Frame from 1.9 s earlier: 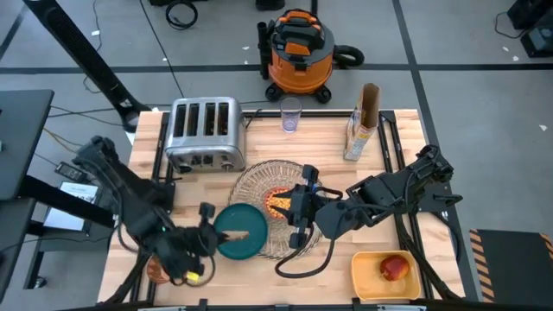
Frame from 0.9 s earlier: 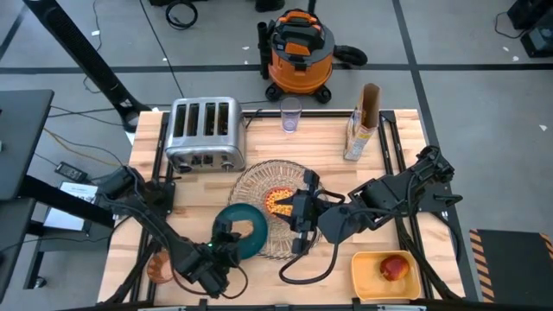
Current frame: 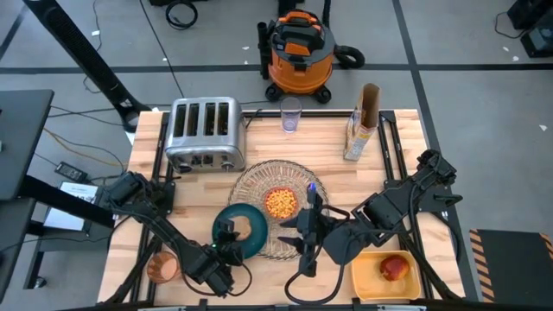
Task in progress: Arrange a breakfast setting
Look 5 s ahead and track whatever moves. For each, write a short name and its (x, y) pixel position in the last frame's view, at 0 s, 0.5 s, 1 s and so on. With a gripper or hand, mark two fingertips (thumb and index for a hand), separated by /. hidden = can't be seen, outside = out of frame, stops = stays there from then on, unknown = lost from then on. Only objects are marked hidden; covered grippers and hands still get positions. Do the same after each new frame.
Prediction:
red apple: (394, 268) (394, 268) (394, 268) (394, 268) (394, 268) (394, 268) hidden hidden hidden hidden (273, 206)
black vacuum hose: (344, 52) (346, 51) (350, 50) (362, 48) (373, 49) (384, 52) (389, 54) (391, 54) (394, 54) stops
robot's left gripper: (239, 233)/(239, 239) (242, 235)/(241, 243) (239, 232)/(238, 244) (238, 223)/(238, 238) (256, 202)/(259, 217) (257, 200)/(260, 215) (257, 200)/(260, 215) (257, 200)/(260, 215) (255, 203)/(258, 218) (245, 195)/(247, 212) (228, 186)/(229, 203)
robot's right gripper: (278, 239)/(280, 226) (277, 241)/(280, 229) (279, 229)/(283, 220) (328, 266)/(332, 257) (379, 292)/(375, 274) (387, 287)/(380, 274) (387, 283)/(381, 274) (386, 280)/(384, 278) (390, 280)/(390, 279) (335, 261)/(335, 260) (267, 211)/(267, 210)

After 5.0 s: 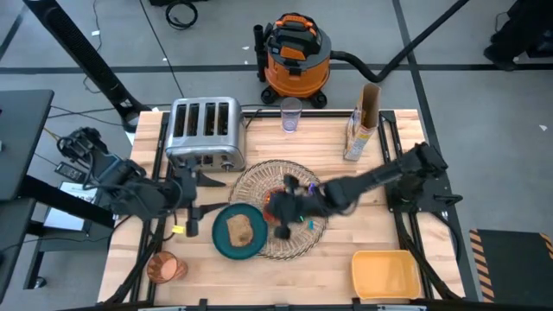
red apple: (273, 206) (262, 184) (253, 168) stops
hand on the left: outside outside outside outside outside outside outside outside (58, 130)/(54, 141) (59, 95)/(55, 107) (53, 58)/(54, 67)
robot's left gripper: (228, 186)/(229, 203) (228, 180)/(230, 197) (230, 174)/(232, 191) (230, 174)/(232, 191) (230, 174)/(232, 191) (228, 181)/(230, 198) (210, 240)/(205, 253) (163, 274)/(163, 286) (167, 273)/(173, 285) (167, 270)/(175, 283) (174, 274)/(178, 281)
robot's right gripper: (267, 211)/(267, 210) (252, 164)/(252, 164) (248, 161)/(248, 160) (247, 164)/(247, 163) (247, 166)/(248, 164) (245, 167)/(249, 161) (245, 168)/(249, 161) (247, 178)/(250, 170) (250, 174)/(255, 163) stops

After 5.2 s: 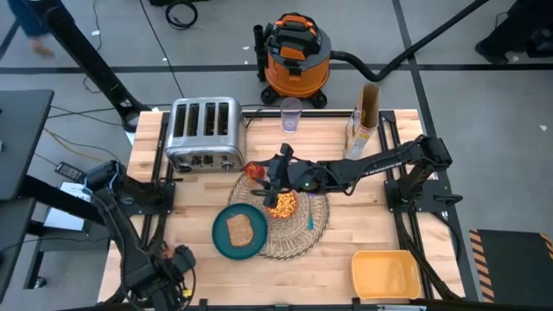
orange plastic cup: (161, 258) (164, 235) (185, 225) (195, 221) (201, 218) (203, 220) (205, 222) (206, 222) (205, 217) (221, 201) (259, 174)
black vacuum hose: (404, 52) (404, 52) (399, 52) (395, 52) (393, 52) (392, 52) (392, 52) (395, 52) stops
robot's left gripper: (175, 274)/(176, 276) (174, 252)/(174, 253) (181, 243)/(181, 243) (194, 234)/(194, 234) (197, 232)/(197, 233) (199, 234)/(199, 235) (199, 238)/(199, 238) (201, 238)/(201, 239) (199, 231)/(195, 244) (191, 208)/(185, 229) (214, 195)/(211, 217)
robot's right gripper: (251, 176)/(256, 163) (239, 217)/(243, 194) (205, 241)/(208, 215) (200, 239)/(201, 214) (201, 238)/(202, 215) (203, 241)/(203, 219) (210, 244)/(209, 223) (209, 242)/(208, 222) (208, 238)/(209, 217) (217, 230)/(218, 208) (257, 193)/(263, 175)

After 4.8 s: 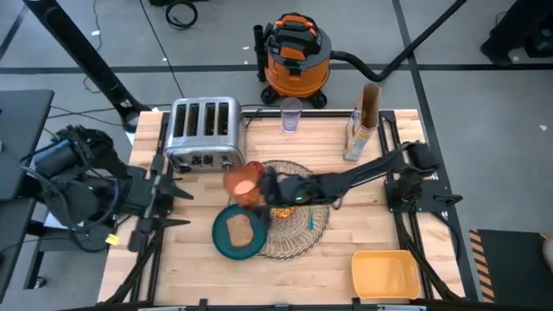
orange plastic cup: (243, 185) (284, 158) (291, 152) (289, 155) (289, 158) (289, 159) stops
black vacuum hose: (397, 52) (397, 52) (398, 52) (391, 52) (390, 52) (388, 52) (387, 52) (387, 52) stops
robot's left gripper: (195, 199)/(190, 221) (243, 188)/(244, 207) (261, 177)/(264, 193) (263, 175)/(266, 191) (262, 176)/(265, 192) (262, 176)/(265, 192) (260, 178)/(262, 193) (259, 178)/(262, 193) (259, 178)/(262, 193) (257, 176)/(258, 188) (273, 174)/(273, 174)
robot's right gripper: (237, 210)/(241, 189) (275, 176)/(281, 161) (283, 169)/(287, 154) (283, 172)/(287, 158) (283, 174)/(287, 160) (284, 176)/(288, 161) (284, 180)/(288, 163) (291, 180)/(294, 163) (300, 180)/(303, 162) (310, 183)/(312, 168) (327, 187)/(326, 184)

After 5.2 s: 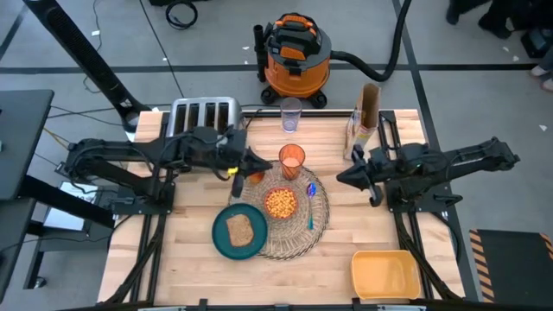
black vacuum hose: (383, 52) (383, 52) (381, 50) (379, 48) (377, 47) (391, 49) (404, 52) (391, 57) (391, 57) (374, 62) (372, 64)
hand on the left: outside outside outside outside outside outside outside outside (351, 11)/(337, 16) (332, 27)/(315, 31) (355, 24)/(342, 27)
robot's left gripper: (273, 168)/(273, 169) (270, 164)/(270, 165) (244, 162)/(244, 163) (223, 170)/(223, 171) (217, 180)/(217, 180) stops
robot's right gripper: (335, 179)/(334, 178) (341, 177)/(339, 173) (355, 167)/(353, 163) (359, 175)/(357, 170) (345, 176)/(344, 172) stops

